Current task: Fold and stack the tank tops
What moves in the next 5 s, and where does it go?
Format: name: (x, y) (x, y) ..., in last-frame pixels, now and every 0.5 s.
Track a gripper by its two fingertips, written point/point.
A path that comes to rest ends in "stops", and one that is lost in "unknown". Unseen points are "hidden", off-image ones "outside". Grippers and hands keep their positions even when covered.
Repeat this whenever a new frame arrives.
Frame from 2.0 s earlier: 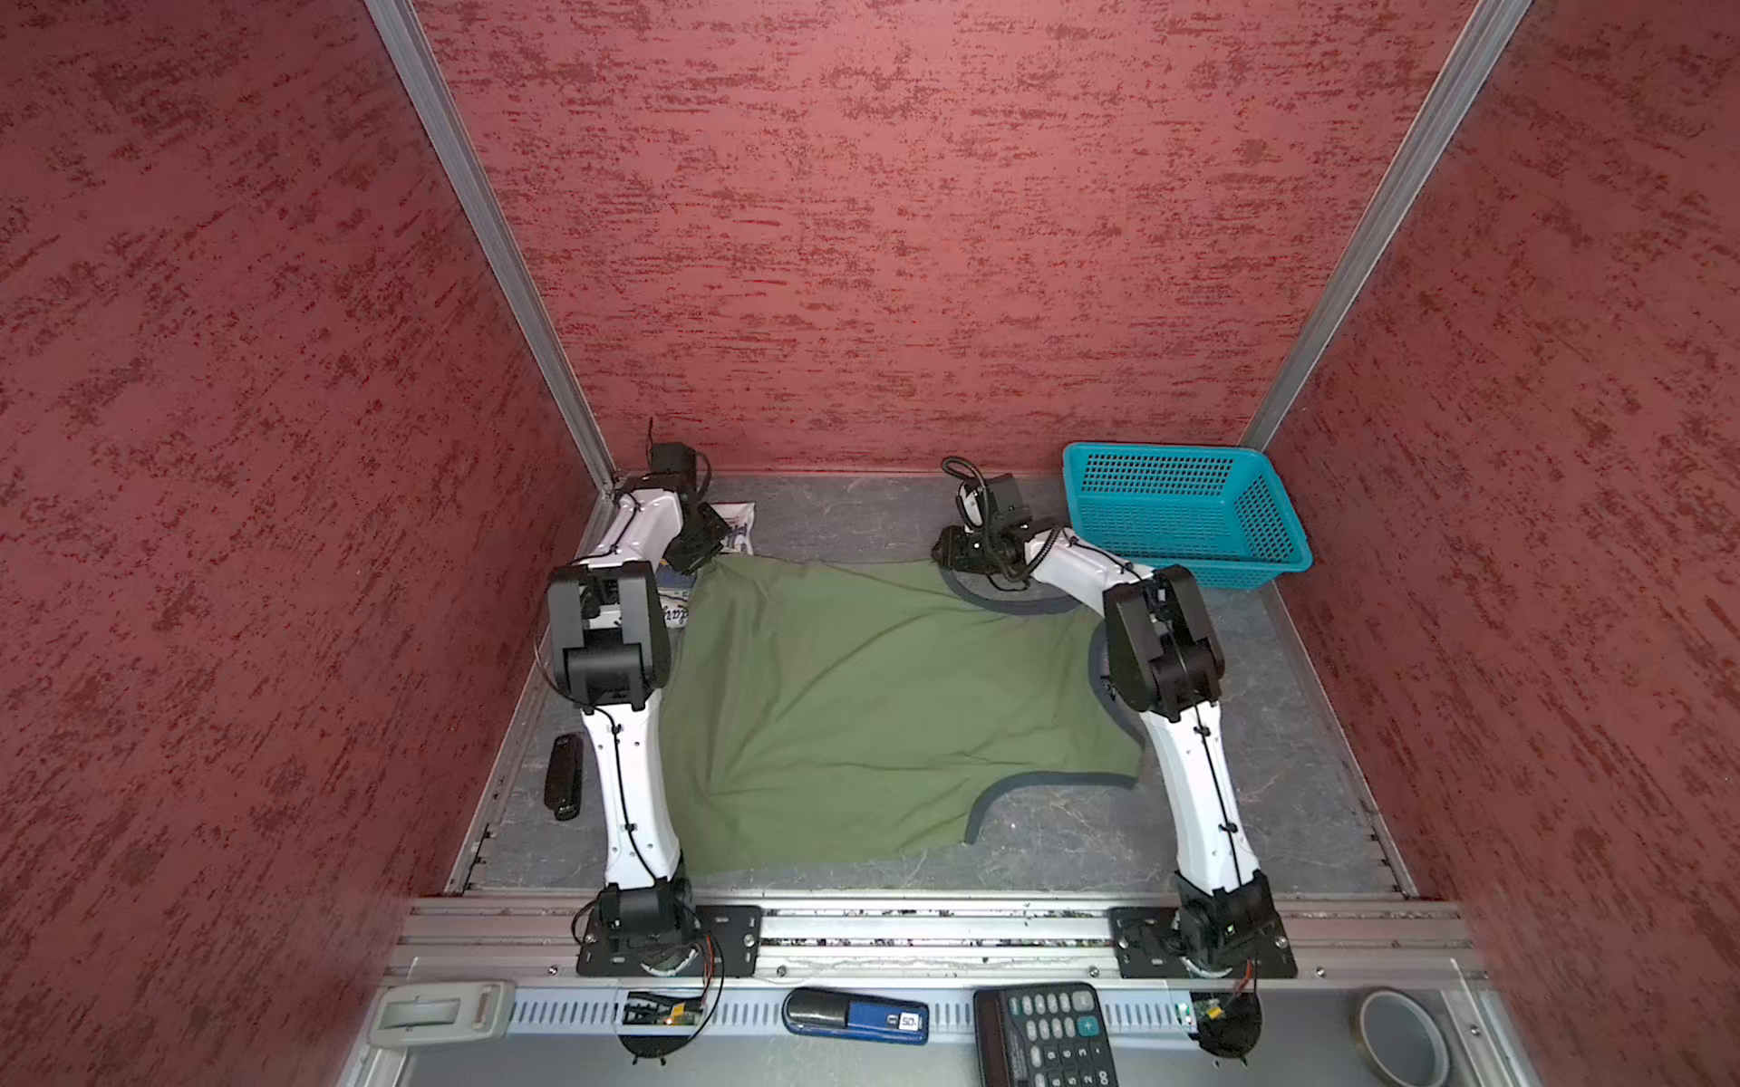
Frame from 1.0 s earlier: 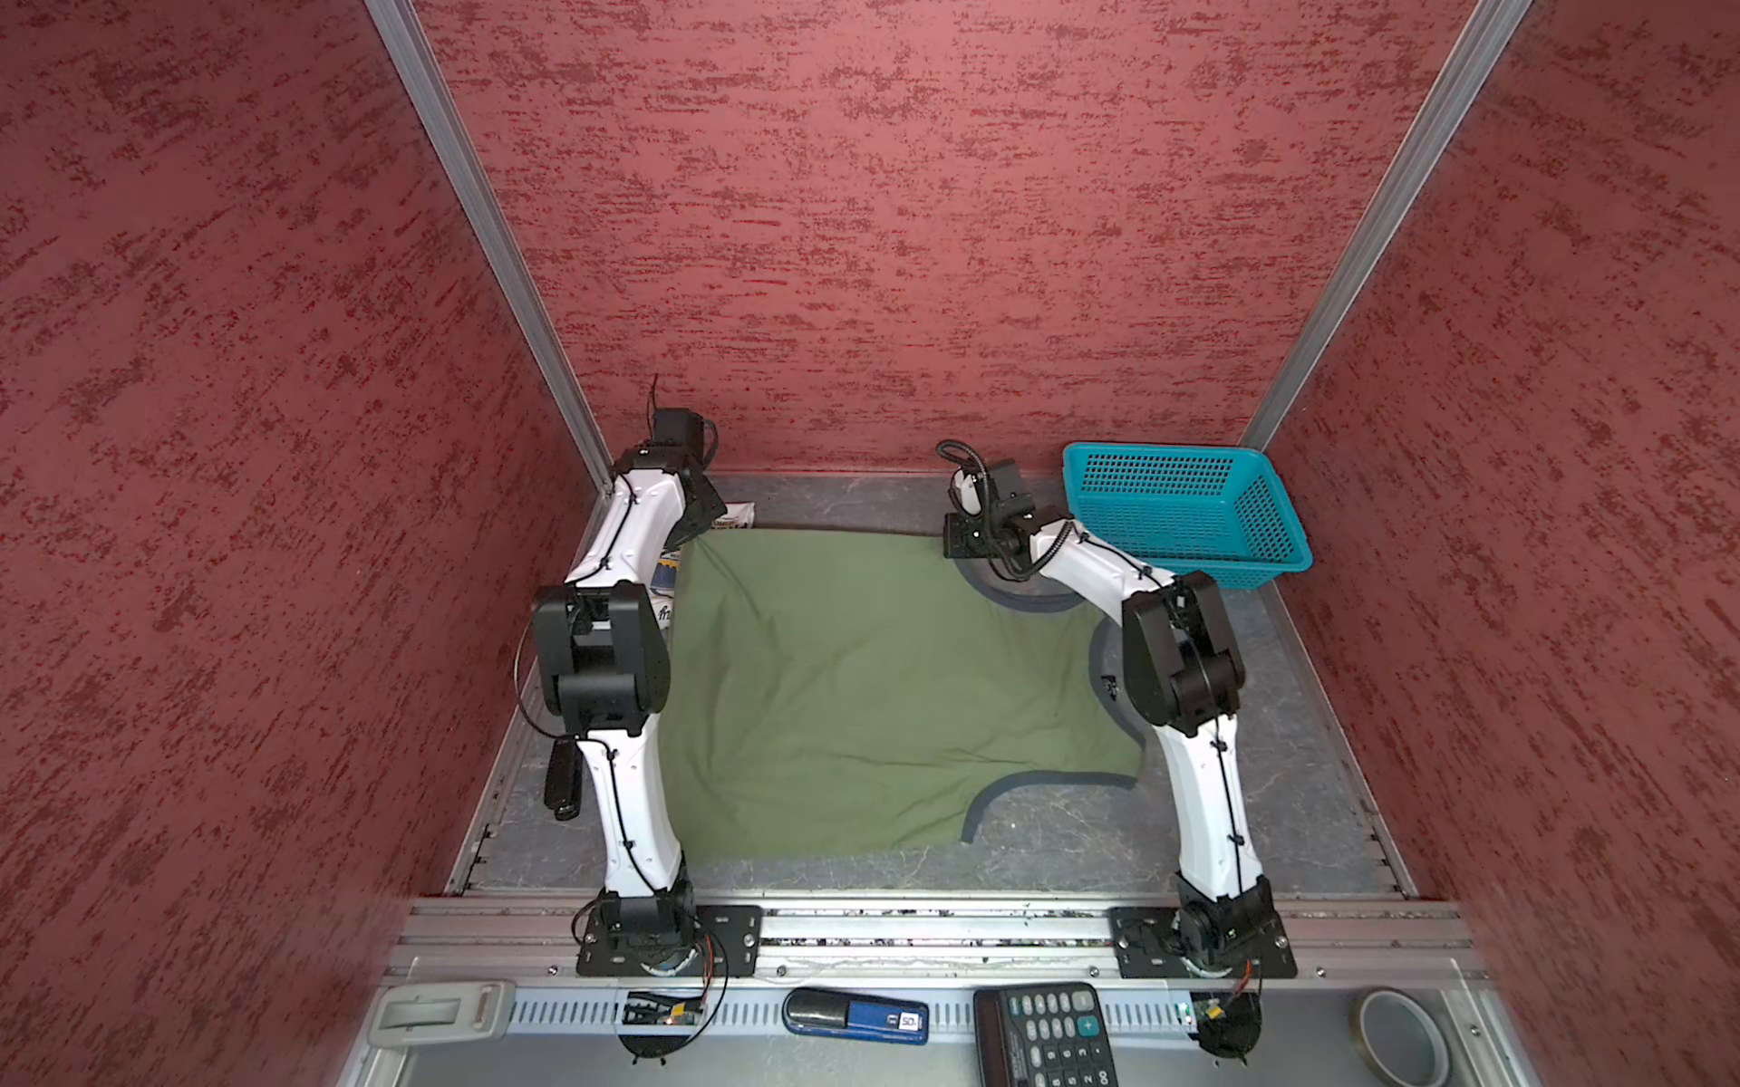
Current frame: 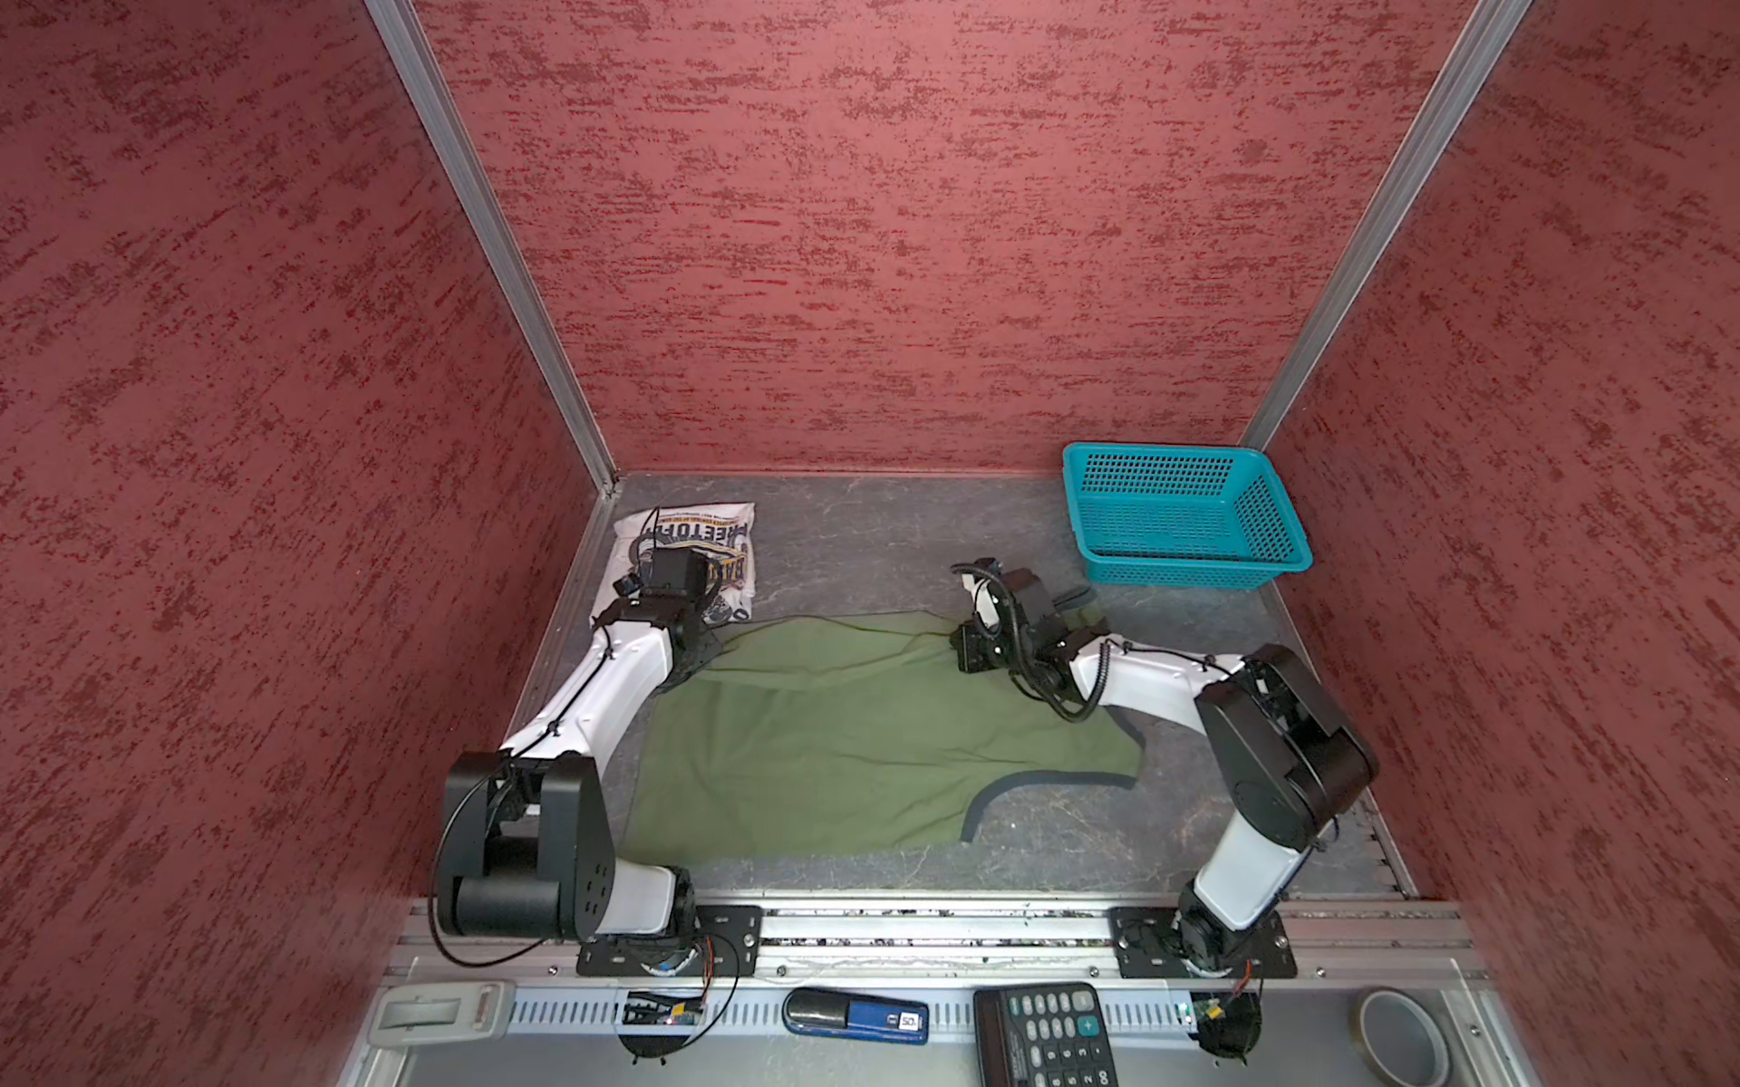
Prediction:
robot's left gripper: (667, 669)/(683, 659) (647, 708)/(677, 678) (661, 724)/(685, 698) (675, 703)/(677, 701) (644, 631)/(644, 629) (659, 705)/(660, 704) (641, 616)/(642, 615) (646, 616)/(648, 614) (647, 703)/(651, 696) (634, 710)/(651, 677) (711, 654)/(750, 618)
robot's right gripper: (951, 637)/(955, 636) (947, 640)/(974, 641) (935, 663)/(964, 667) (941, 669)/(948, 670) (935, 658)/(936, 658) (934, 685)/(940, 686) (939, 652)/(940, 652) (942, 622)/(943, 622) (936, 691)/(948, 692) (1024, 610)/(1051, 621) (1048, 602)/(1071, 622)

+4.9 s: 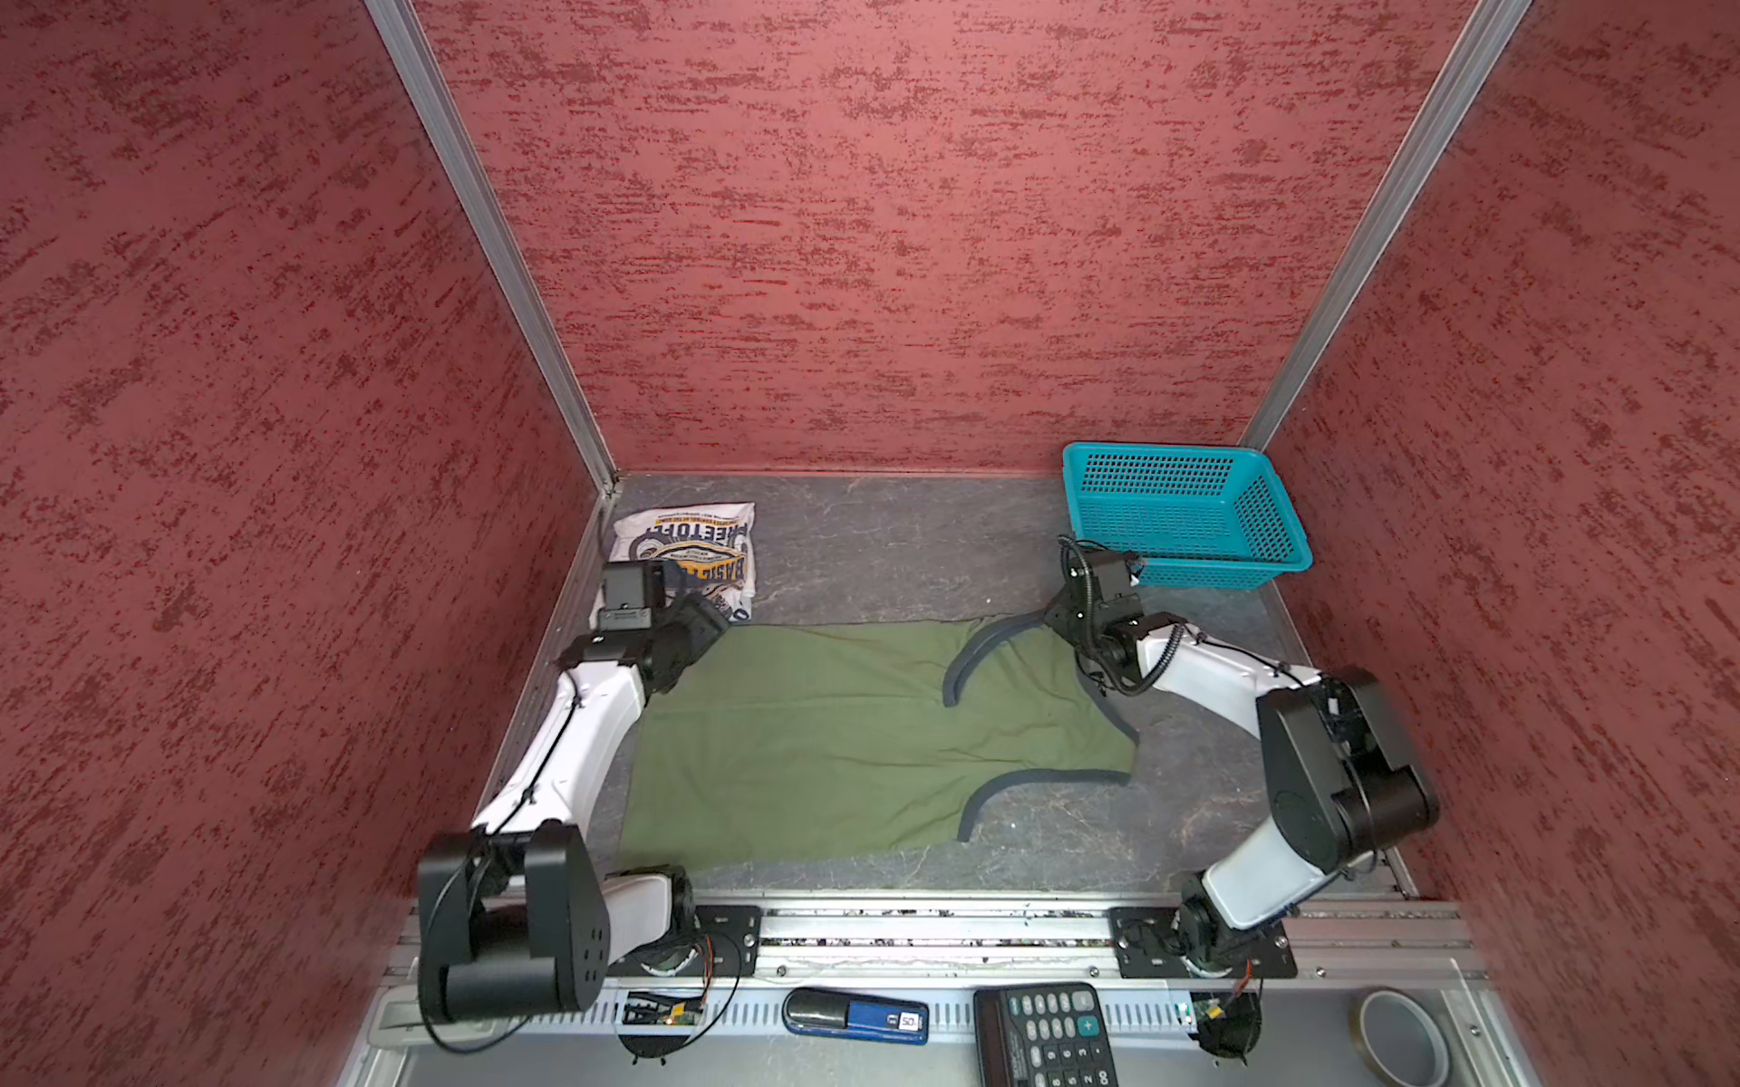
green tank top: (867, 734) (867, 734) (865, 731) (865, 731) (865, 731) (865, 733) (871, 726) (882, 709) stops
robot's left gripper: (679, 656)/(717, 617) (744, 676)/(782, 643) (735, 670)/(769, 635) (734, 671)/(768, 635) (733, 672)/(769, 635) (728, 679)/(775, 644) (778, 687)/(826, 661) (801, 649)/(849, 625) (686, 766)/(734, 720) (671, 838)/(698, 792) (683, 808)/(690, 794)
robot's right gripper: (1051, 602)/(1074, 620) (1041, 598)/(1060, 621) (1058, 606)/(1060, 609) (1072, 625)/(1073, 626) (1071, 609)/(1091, 631) (1017, 620)/(1053, 637) (939, 660)/(975, 665) (988, 626)/(1023, 635) (1000, 692)/(1038, 695) (998, 731)/(1034, 733) (963, 795)/(998, 788)

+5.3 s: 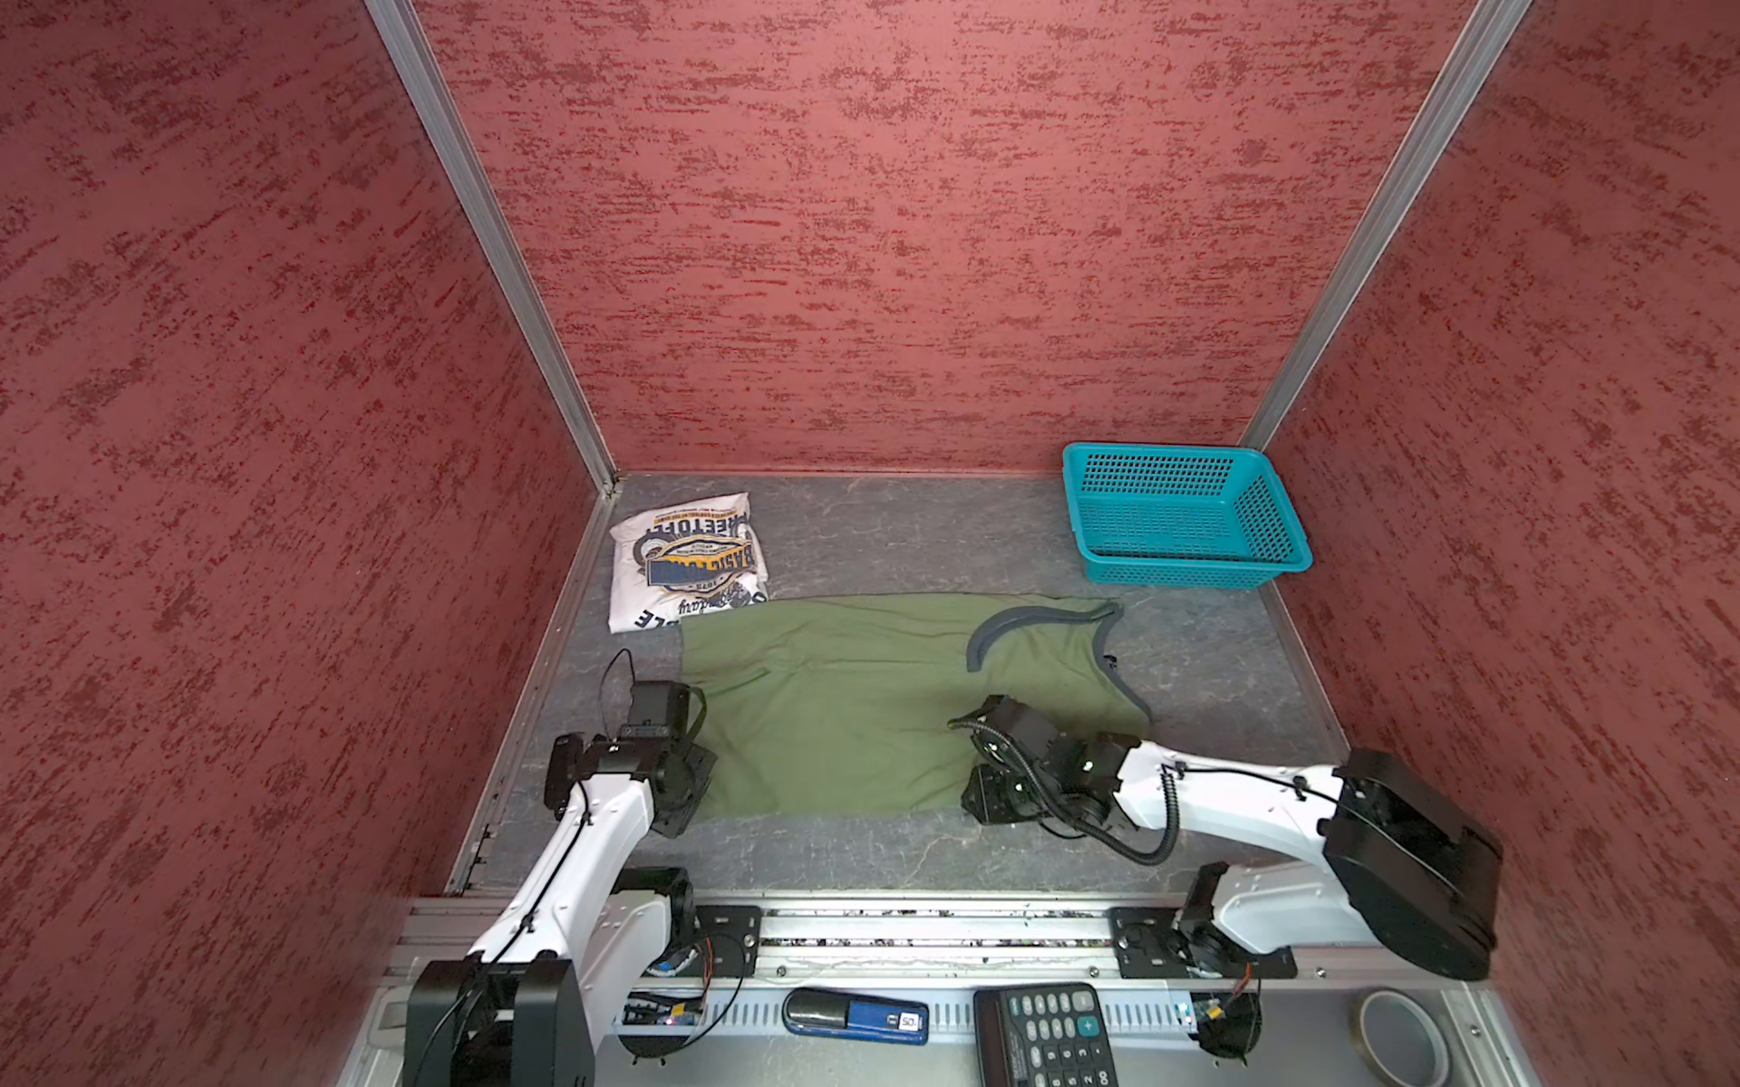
green tank top: (886, 701) (890, 688) (894, 673) stops
robot's left gripper: (691, 793)/(693, 790) (693, 749)/(694, 748) (707, 687)/(707, 686) (698, 682)/(699, 681) (691, 692)/(703, 672) (719, 678)/(749, 648) (744, 691)/(774, 664) stops
robot's right gripper: (962, 804)/(982, 802) (967, 768)/(970, 768) (975, 712)/(979, 712) (966, 692)/(973, 691) (963, 675)/(986, 672) (1040, 731)/(1074, 732) (1100, 751)/(1138, 766) (1118, 699)/(1150, 711) (1122, 701)/(1153, 714) (1115, 728)/(1142, 738) (1132, 707)/(1132, 707)

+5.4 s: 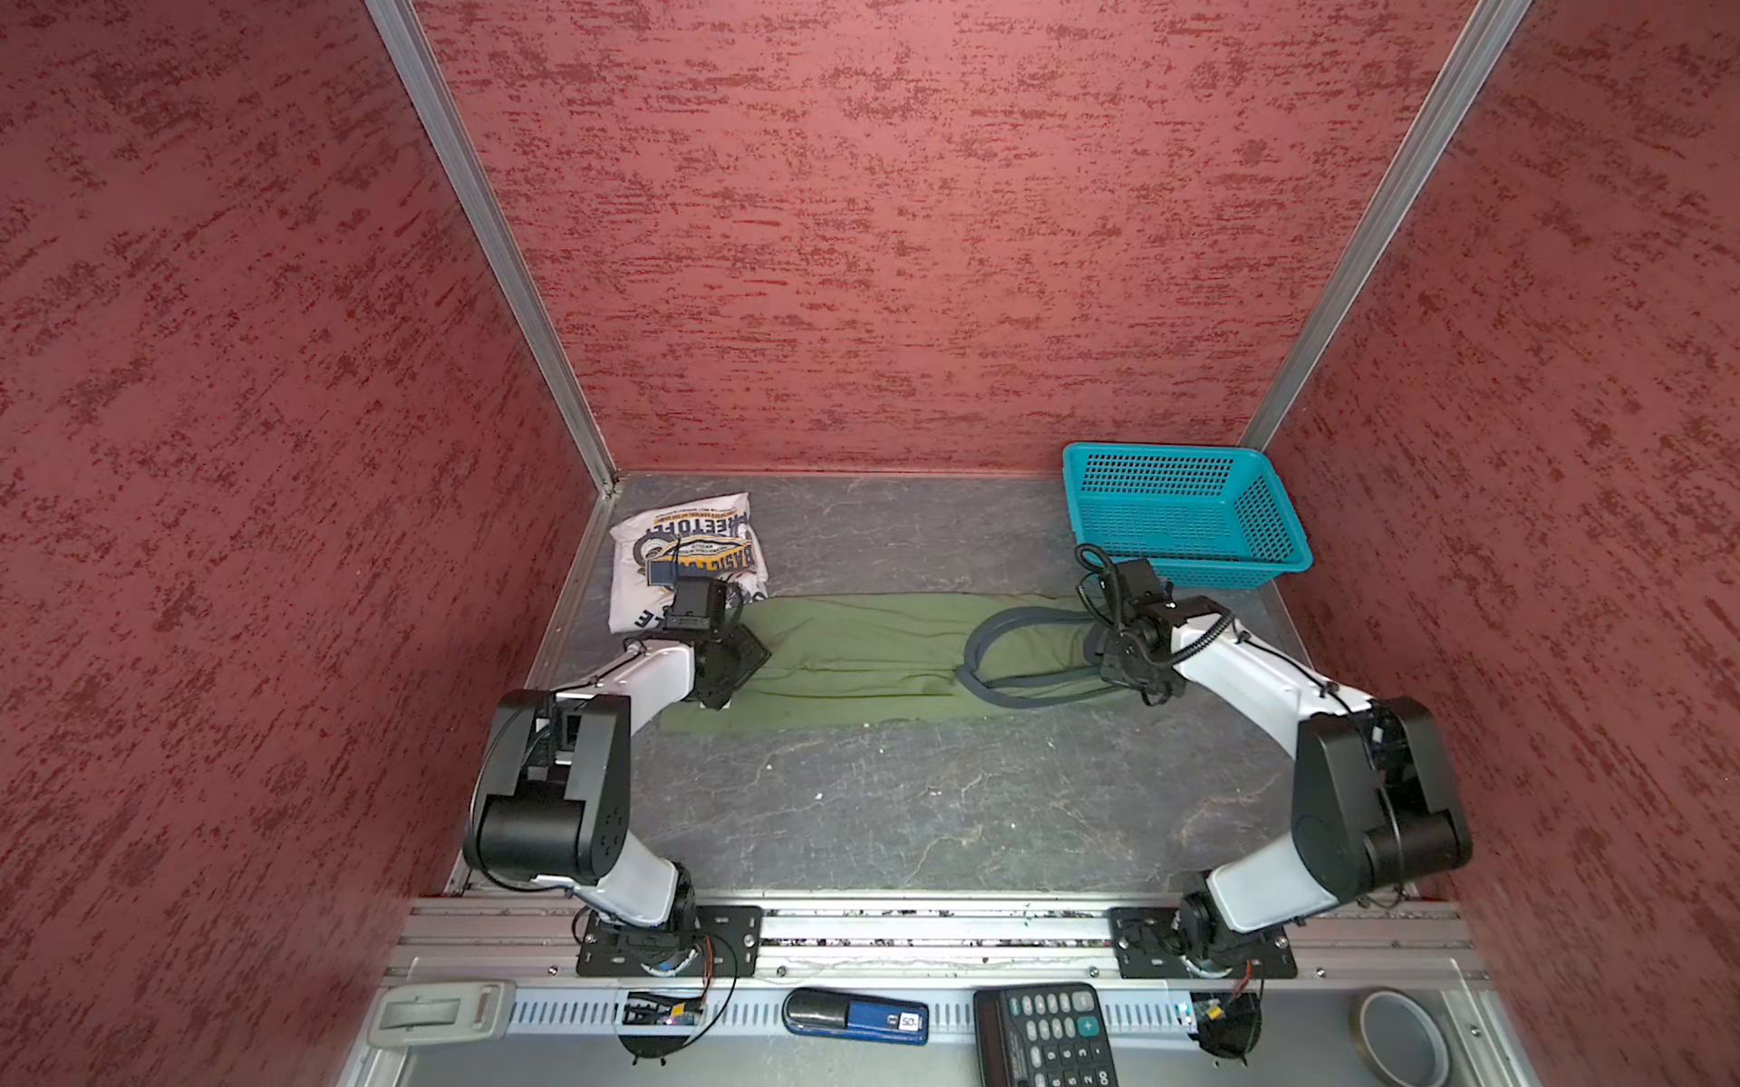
green tank top: (895, 660) (895, 660) (895, 660) (895, 660) (895, 660) (895, 663) (894, 664) (892, 665) (874, 669) (849, 686) (856, 694)
robot's left gripper: (733, 683)/(761, 654) (733, 682)/(766, 650) (776, 638)/(816, 613) (959, 679)/(996, 680) (951, 683)/(976, 685) (977, 659)/(980, 659) (955, 668)/(997, 673) (874, 623)/(928, 613) (799, 688)/(849, 672) (774, 736)/(826, 715) (852, 758)/(905, 741)
robot's right gripper: (1137, 674)/(1139, 674) (1127, 685)/(1164, 691) (1122, 687)/(1168, 697) (1120, 681)/(1163, 692) (1120, 681)/(1163, 693) (1121, 687)/(1163, 699) (1121, 668)/(1163, 680) (1075, 655)/(1114, 670) (1039, 658)/(1076, 668) (978, 613)/(1013, 615) (977, 550)/(1011, 549)

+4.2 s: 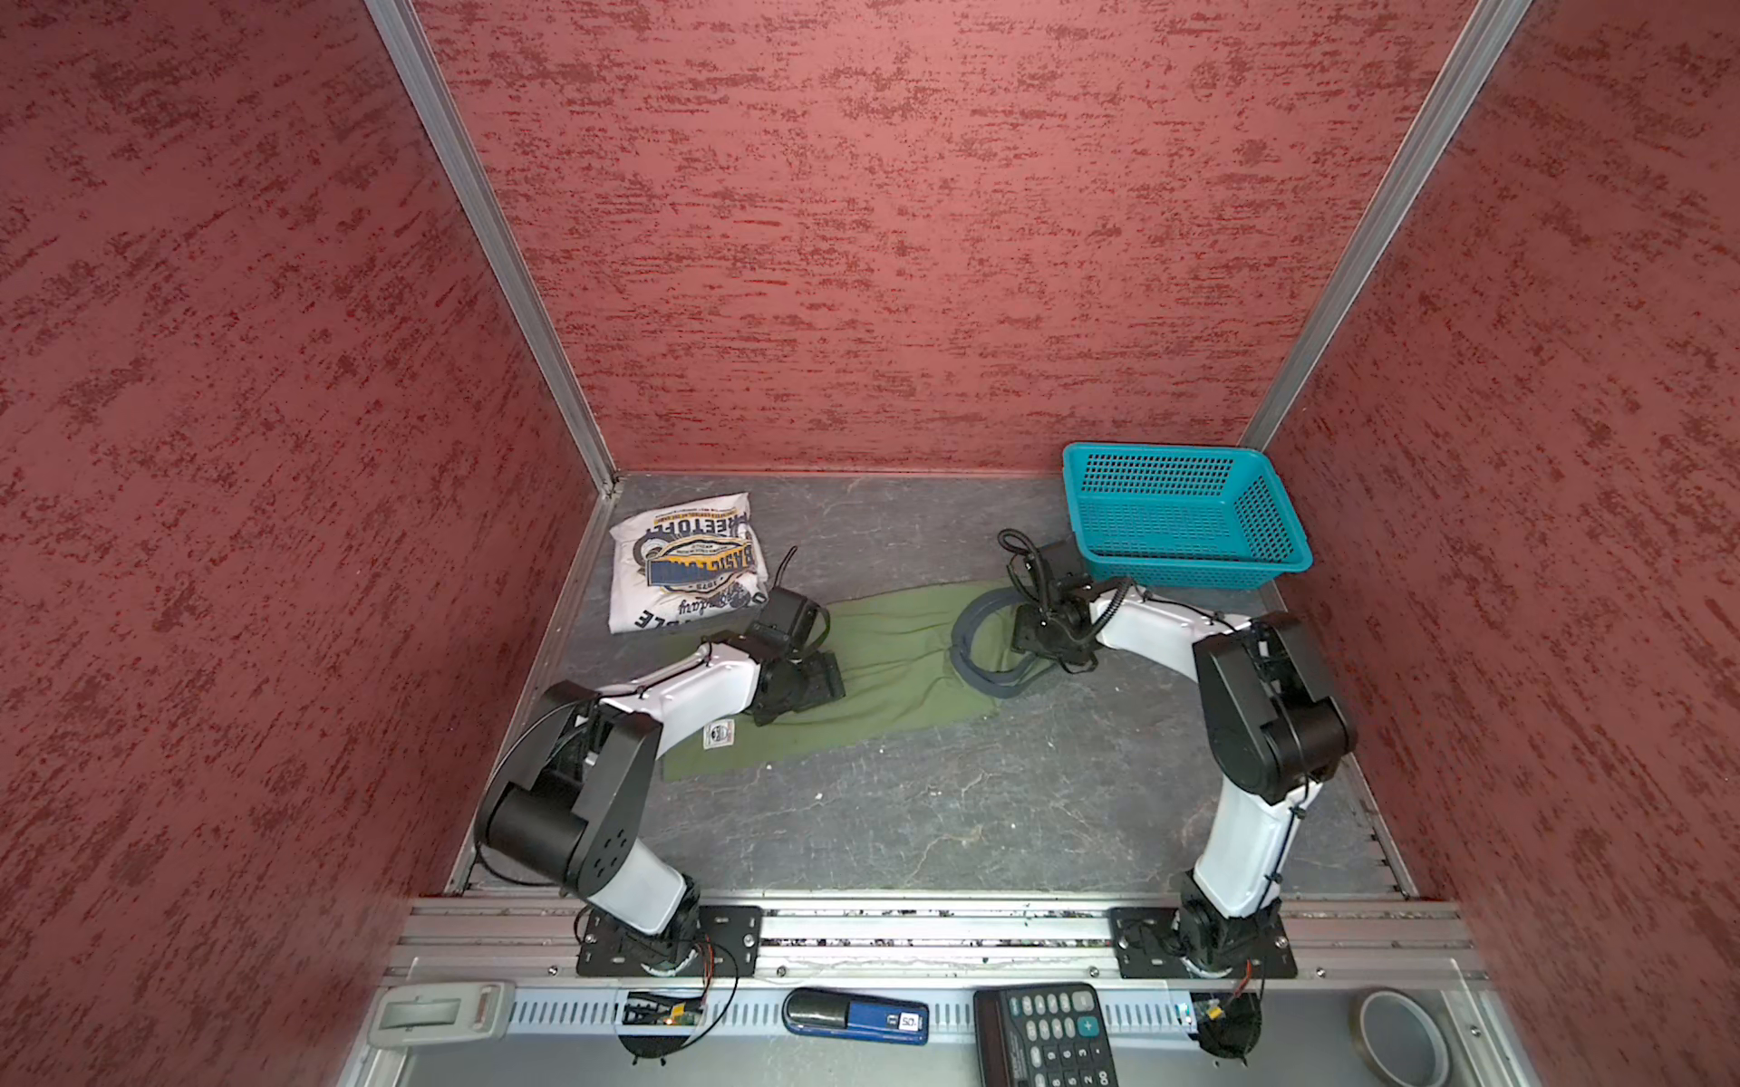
green tank top: (862, 671) (840, 696) (867, 693) (863, 697) (867, 698) (916, 688) (932, 685) (932, 685) (928, 673) (921, 638) (916, 597)
robot's left gripper: (786, 706)/(836, 688) (796, 745)/(848, 726) (851, 762)/(905, 745) (772, 722)/(822, 698) (792, 762)/(841, 743) (913, 791)/(967, 788) (849, 790)/(907, 778) (849, 854)/(897, 844) (888, 862)/(907, 858) (908, 707)/(909, 706) (877, 614)/(878, 613)
robot's right gripper: (1015, 641)/(1052, 648) (967, 585)/(1001, 586) (981, 535)/(1019, 531) (960, 588)/(1002, 583) (927, 626)/(963, 621) (926, 579)/(964, 573) (1000, 611)/(1048, 611) (1021, 787)/(1061, 794) (1023, 831)/(1039, 833) (1001, 694)/(1002, 694) (980, 581)/(981, 581)

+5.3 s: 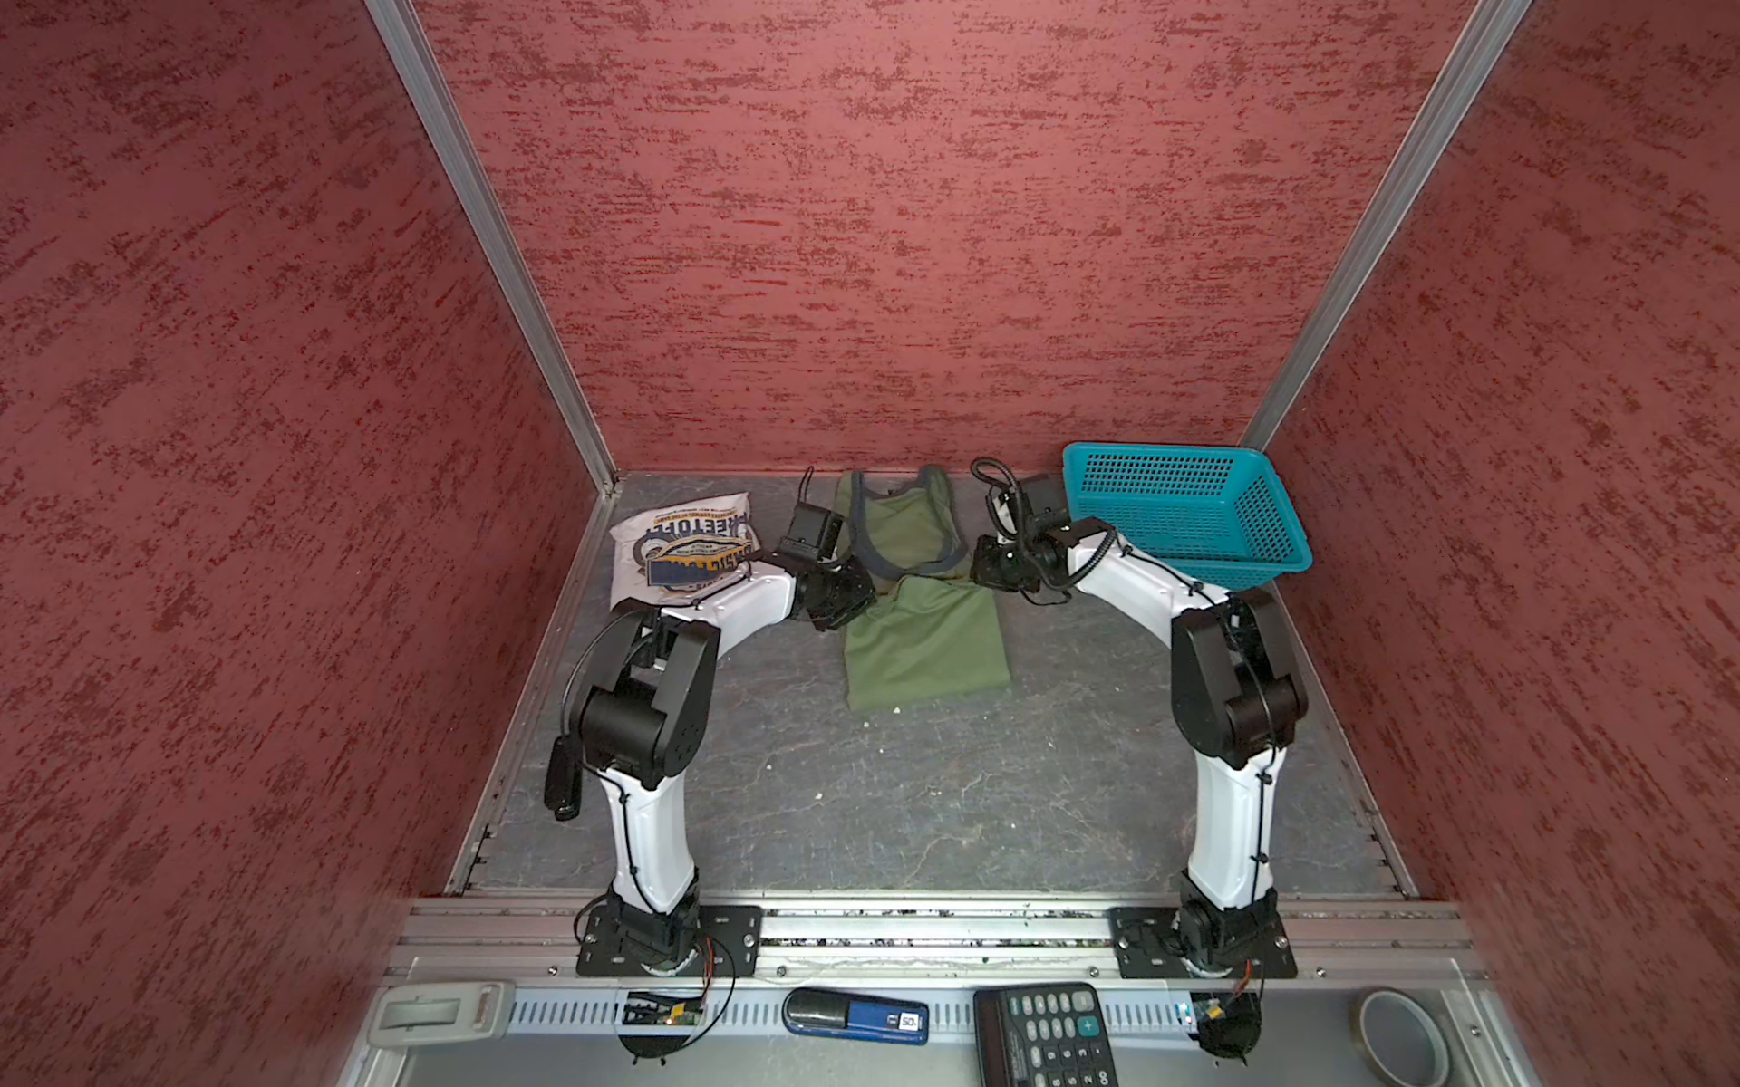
green tank top: (916, 592) (916, 592) (916, 592) (914, 588) (913, 587) (913, 589) (920, 608) (928, 632) (924, 633) (917, 626) (911, 620)
robot's left gripper: (869, 604)/(875, 599) (831, 612)/(861, 592) (860, 661)/(899, 643) (831, 750)/(871, 730) (854, 711)/(875, 696) (863, 710)/(867, 707) (870, 714)/(871, 713) (871, 684)/(873, 683) (838, 595)/(839, 594) (824, 560)/(842, 536) (814, 621)/(853, 588)
robot's right gripper: (973, 570)/(979, 571) (982, 580)/(1013, 584) (997, 642)/(1032, 646) (1011, 702)/(1044, 711) (994, 676)/(1018, 685) (997, 679)/(999, 680) (1014, 675)/(1014, 675) (1031, 639)/(1031, 639) (978, 546)/(979, 546) (954, 518)/(974, 527) (962, 563)/(1001, 573)

